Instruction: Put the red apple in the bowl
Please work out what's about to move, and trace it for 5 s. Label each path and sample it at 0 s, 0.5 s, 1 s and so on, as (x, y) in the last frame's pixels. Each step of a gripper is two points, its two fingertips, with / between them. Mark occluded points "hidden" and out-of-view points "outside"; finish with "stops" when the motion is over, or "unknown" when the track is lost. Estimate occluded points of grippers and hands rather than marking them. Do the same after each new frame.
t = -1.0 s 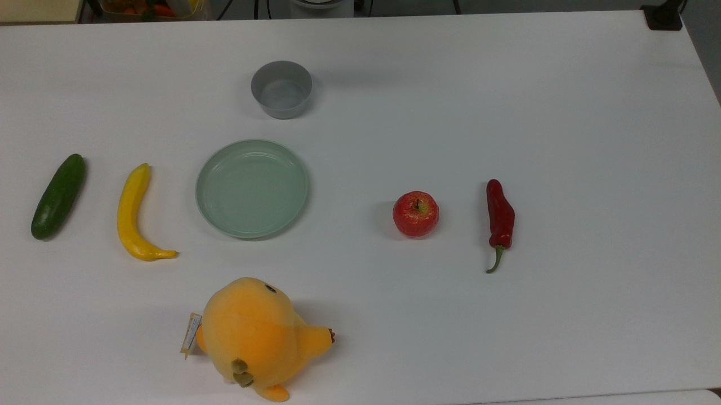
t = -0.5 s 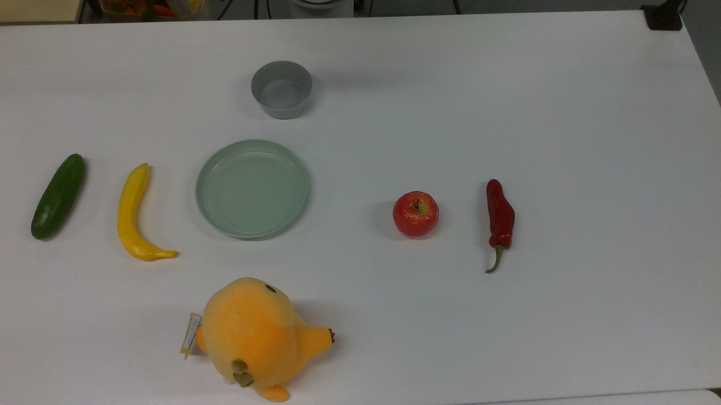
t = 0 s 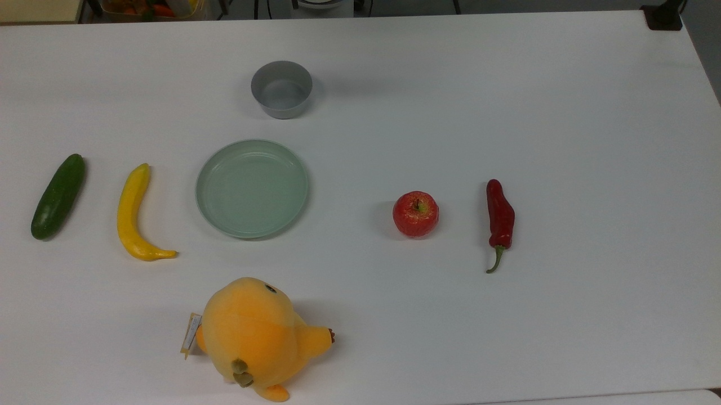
red apple: (416, 214) (416, 214) (416, 214) (416, 214) (416, 214) (416, 214) (414, 215) (413, 215) (413, 216) (398, 178) (367, 77)
gripper: (229, 12)/(292, 7) (260, 50)/(326, 47) (323, 94)/(386, 92) (355, 144)/(413, 145) (371, 172)/(425, 174) (380, 193)/(431, 195) (388, 206)/(438, 208) (391, 213)/(439, 214) (394, 217)/(435, 217) (375, 176)/(421, 181) (341, 66)/(391, 72)

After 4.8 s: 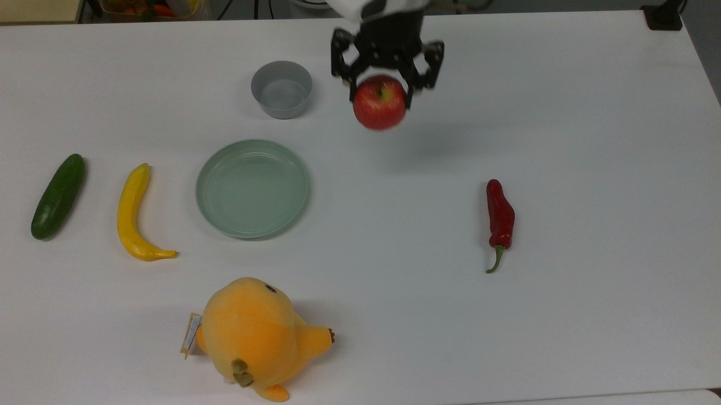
red apple: (380, 102) (340, 19) (312, 20) (288, 49) (277, 69) (278, 82) stops
gripper: (355, 99)/(404, 106) (313, 14)/(361, 13) (290, 16)/(333, 13) (267, 50)/(306, 49) (256, 69)/(294, 69) (260, 84)/(297, 84) (257, 85)/(295, 85) (251, 83)/(298, 84) (235, 64)/(288, 71) (236, 16)/(297, 22) (247, 40)/(308, 46)

